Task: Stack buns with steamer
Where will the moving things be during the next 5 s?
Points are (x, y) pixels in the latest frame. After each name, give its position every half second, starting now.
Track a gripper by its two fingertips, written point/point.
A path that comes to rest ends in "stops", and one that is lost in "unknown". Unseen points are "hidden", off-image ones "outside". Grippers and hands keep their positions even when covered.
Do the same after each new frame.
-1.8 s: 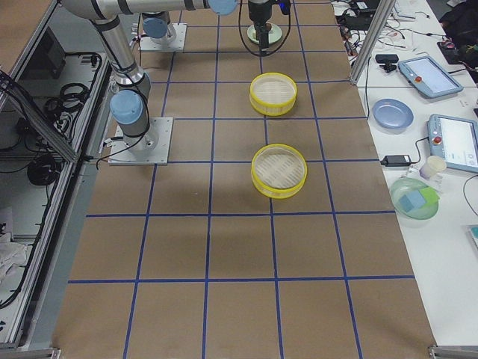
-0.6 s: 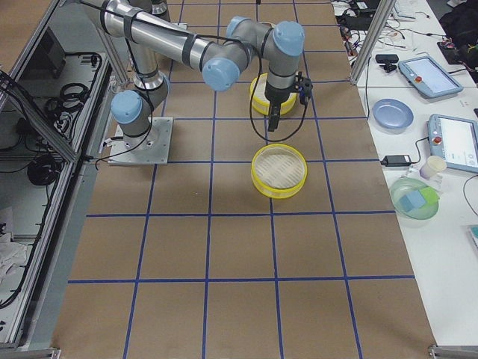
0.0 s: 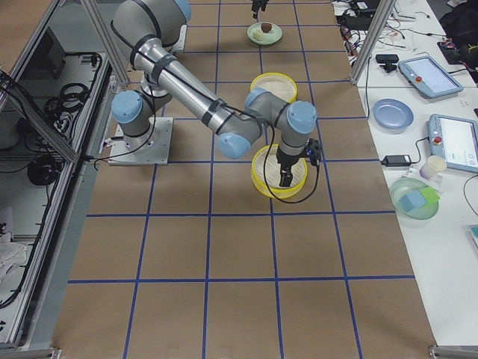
yellow steamer basket: (279, 171) (279, 171) (278, 171) (277, 169) (278, 164) (278, 159) (279, 152) (281, 143) (280, 135) (278, 128) (277, 122)
white bun: (258, 34) (258, 34) (258, 34) (259, 35) (263, 36) (266, 37) (269, 45) (271, 62) hidden hidden hidden
left gripper: (255, 19)/(255, 15) (255, 26)/(260, 24) (255, 33)/(261, 30) (256, 36)/(261, 33) (261, 38)/(264, 34) (265, 39)/(266, 35) (269, 47)/(269, 42) (271, 63)/(271, 59) (272, 70)/(272, 66) (273, 75)/(273, 70) (273, 77)/(273, 72)
right gripper: (285, 187)/(285, 181) (287, 200)/(287, 193) (287, 202)/(287, 197) (287, 198)/(287, 194) (286, 192)/(286, 188) (286, 186)/(286, 183) (285, 179)/(286, 175) (285, 167)/(286, 164) (283, 158)/(284, 154) (280, 149)/(281, 145) (278, 142)/(278, 138)

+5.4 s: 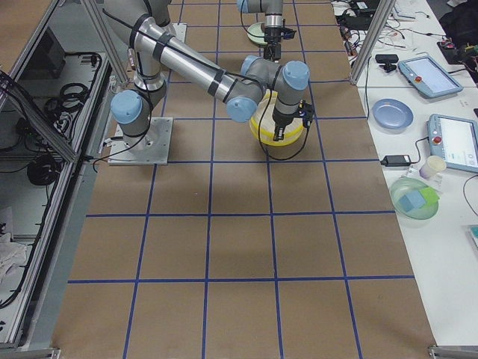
yellow steamer basket: (276, 121) (275, 99) (275, 84) stops
left gripper: (272, 75)/(272, 69) (273, 52)/(273, 46) (272, 35)/(272, 30) (266, 30)/(268, 26) (262, 26)/(264, 22) (263, 26)/(265, 22) (264, 25)/(266, 21) (265, 25)/(267, 21) (269, 35)/(270, 31) (273, 45)/(274, 41) (274, 51)/(275, 47)
right gripper: (277, 141)/(278, 138) (275, 118)/(276, 114) (274, 101)/(274, 97) (272, 99)/(273, 96) (271, 97)/(272, 94) (275, 91)/(276, 87) (279, 85)/(280, 80) (283, 79)/(283, 74) (278, 70)/(278, 65) (274, 62)/(274, 57) (270, 62)/(270, 57)

